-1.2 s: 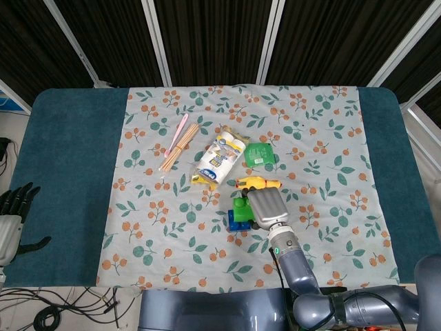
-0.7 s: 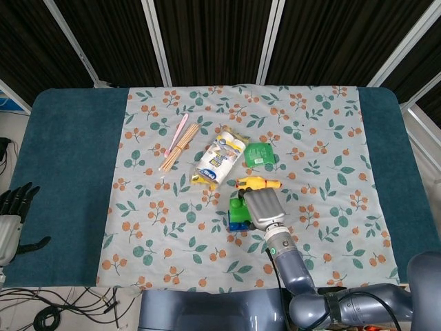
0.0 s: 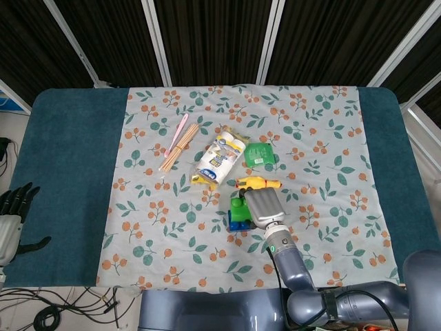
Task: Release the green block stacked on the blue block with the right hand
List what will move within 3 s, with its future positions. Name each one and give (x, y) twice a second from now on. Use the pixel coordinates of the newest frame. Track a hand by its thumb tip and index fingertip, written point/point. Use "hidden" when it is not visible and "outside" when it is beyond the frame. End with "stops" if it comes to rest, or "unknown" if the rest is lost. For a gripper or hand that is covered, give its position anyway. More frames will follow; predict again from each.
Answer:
right robot hand: (247, 221)/(242, 196) (246, 222)/(241, 197) (246, 224)/(241, 199) (246, 224)/(241, 200) (248, 225)/(241, 193) (254, 224)/(243, 177) (307, 235)/(303, 185)

